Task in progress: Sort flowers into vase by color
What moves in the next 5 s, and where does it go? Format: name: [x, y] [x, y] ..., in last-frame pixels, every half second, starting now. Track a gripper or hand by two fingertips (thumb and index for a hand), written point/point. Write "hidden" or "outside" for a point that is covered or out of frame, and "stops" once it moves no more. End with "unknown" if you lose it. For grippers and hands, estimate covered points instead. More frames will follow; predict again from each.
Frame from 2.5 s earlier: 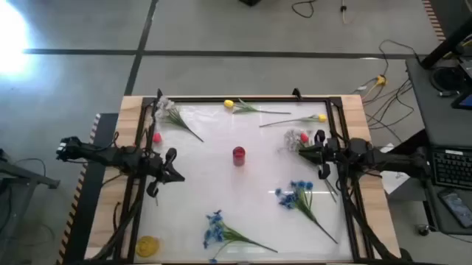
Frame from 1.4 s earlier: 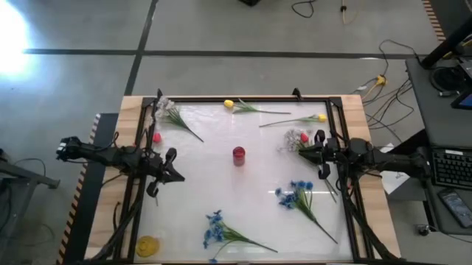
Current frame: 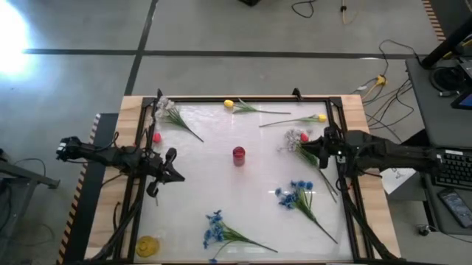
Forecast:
white flower bunch: [304, 156] [304, 156] [304, 156] [304, 156] [292, 146] [281, 136] [262, 114] [249, 106] [242, 111] [241, 119] [241, 127]
red tulip: [318, 162] [318, 162] [318, 162] [318, 162] [298, 156] [278, 149] [270, 146] stops
robot's left gripper: [185, 180]/[184, 181] [185, 180]/[184, 181] [185, 180]/[184, 181] [185, 180]/[184, 181] [185, 180]/[184, 181] [185, 180]/[185, 180] [187, 171]/[187, 172] [171, 152]/[170, 152] [185, 141]/[185, 141] [184, 123]/[184, 123] [185, 115]/[185, 115]
robot's right gripper: [298, 149]/[299, 148] [296, 155]/[297, 154] [299, 153]/[306, 149] [298, 153]/[302, 150] [278, 129]/[278, 129] [278, 130]/[278, 130] [256, 113]/[256, 113] [243, 111]/[243, 111] [240, 115]/[240, 115] [235, 129]/[236, 125] [240, 133]/[242, 126]

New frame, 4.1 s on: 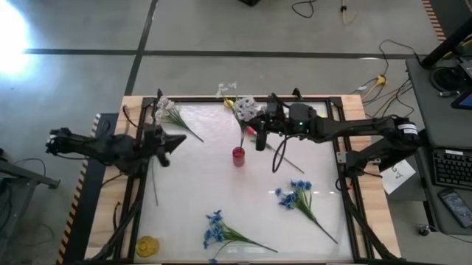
white flower bunch: [241, 112] [241, 121] [241, 127] stops
robot's left gripper: [187, 136]/[187, 136] [186, 121]/[186, 121] [183, 112]/[183, 112] [193, 118]/[193, 118] [193, 128]/[193, 128] [181, 134]/[182, 134] [179, 128]/[179, 128] [181, 126]/[181, 126] [179, 125]/[181, 124] [174, 126]/[180, 121] [181, 120]/[183, 119]
robot's right gripper: [239, 118]/[239, 118] [236, 131]/[238, 126] [241, 134]/[243, 126] [239, 142]/[242, 132] [246, 149]/[250, 134] [261, 141]/[266, 125] [280, 127]/[287, 114] [279, 132]/[286, 118] [280, 133]/[287, 119] stops

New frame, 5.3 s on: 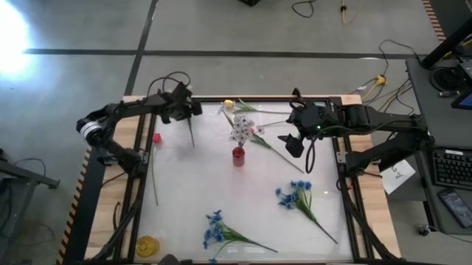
white flower bunch: [184, 112] [201, 100] [193, 124] [200, 136] [222, 133] [230, 132] [233, 133] [228, 133] stops
robot's left gripper: [190, 115]/[190, 115] [209, 113]/[209, 113] [206, 136]/[206, 136] [219, 141]/[219, 141] [235, 138]/[235, 138] [238, 139]/[238, 139] [240, 139]/[241, 143] [229, 137]/[232, 149] [216, 141]/[218, 155] [194, 152]/[197, 165] [170, 157]/[174, 169]
robot's right gripper: [278, 137]/[285, 123] [271, 136]/[277, 121] [270, 135]/[275, 118] [268, 125]/[272, 106] [269, 127]/[273, 109] [269, 129]/[274, 111] [271, 131]/[275, 114] [271, 136]/[276, 120] [272, 141]/[277, 125] [274, 147]/[281, 133] [274, 154]/[281, 140]

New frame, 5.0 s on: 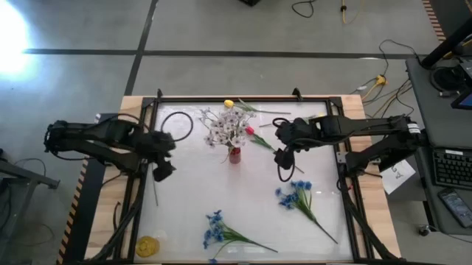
human hand: outside outside outside [454, 220]/[468, 206] [450, 215]/[467, 199] [445, 208]/[465, 188] [445, 207]/[467, 188] [447, 210]/[464, 192] [460, 220]/[454, 211] outside outside
robot's left gripper: [170, 157]/[174, 169] [188, 162]/[191, 172] [194, 134]/[199, 140] [191, 117]/[198, 117] [195, 115]/[202, 113] [190, 146]/[200, 144] [174, 167]/[185, 165] [173, 169]/[185, 167] [171, 165]/[182, 163] [159, 149]/[170, 149] [151, 137]/[161, 139]
robot's right gripper: [274, 154]/[281, 140] [271, 154]/[278, 141] [269, 152]/[274, 138] [298, 166]/[303, 154] [302, 170]/[300, 154] [304, 171]/[300, 155] [304, 170]/[301, 153] [305, 169]/[301, 153] [304, 170]/[301, 153] [302, 169]/[302, 154] [291, 155]/[286, 139]

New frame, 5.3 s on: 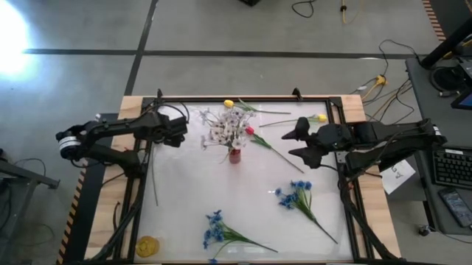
yellow tulip: [299, 120] [299, 120] [299, 120] [299, 120] [299, 120] [299, 120] [296, 111] [283, 99] [264, 107] [255, 114] [251, 120]
robot's left gripper: [153, 136]/[163, 138] [158, 135]/[167, 137] [161, 133]/[170, 134] [161, 130]/[170, 131] [165, 125]/[173, 128] [166, 127]/[175, 130] [167, 126]/[175, 128] [189, 144]/[190, 152] [195, 152]/[196, 160] [198, 161]/[197, 170] [206, 153]/[207, 163]
robot's right gripper: [287, 152]/[281, 139] [285, 156]/[279, 141] [281, 144]/[285, 128] [297, 122]/[311, 122] [299, 116]/[309, 125] [303, 116]/[307, 123] [305, 109]/[305, 109] [283, 80]/[283, 80] [260, 105]/[260, 105] [251, 112]/[251, 112] [248, 119]/[248, 119]

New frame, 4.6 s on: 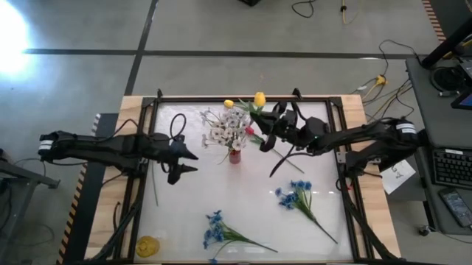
yellow tulip: [254, 116] [251, 121] [246, 126] [240, 132] [238, 137] stops
yellow tulip: [252, 109] [252, 109] [252, 109] [252, 109] [252, 109] [252, 109] [252, 109] [252, 109] [253, 110] [257, 100] [256, 95]
robot's left gripper: [198, 159]/[197, 169] [209, 153]/[210, 163] [220, 153]/[222, 162] [228, 148]/[229, 158] [225, 145]/[227, 154] [221, 138]/[224, 147] [206, 139]/[210, 148] [203, 140]/[207, 146] [203, 139]/[208, 145] [207, 140]/[209, 144] [189, 119]/[190, 123]
robot's right gripper: [250, 113]/[250, 113] [248, 119]/[248, 119] [244, 122]/[244, 122] [237, 131]/[237, 131] [235, 139]/[236, 135] [248, 144]/[252, 132] [270, 129]/[276, 120] [257, 115]/[259, 109] [249, 112]/[250, 109] [251, 102]/[251, 102] [256, 88]/[256, 88]

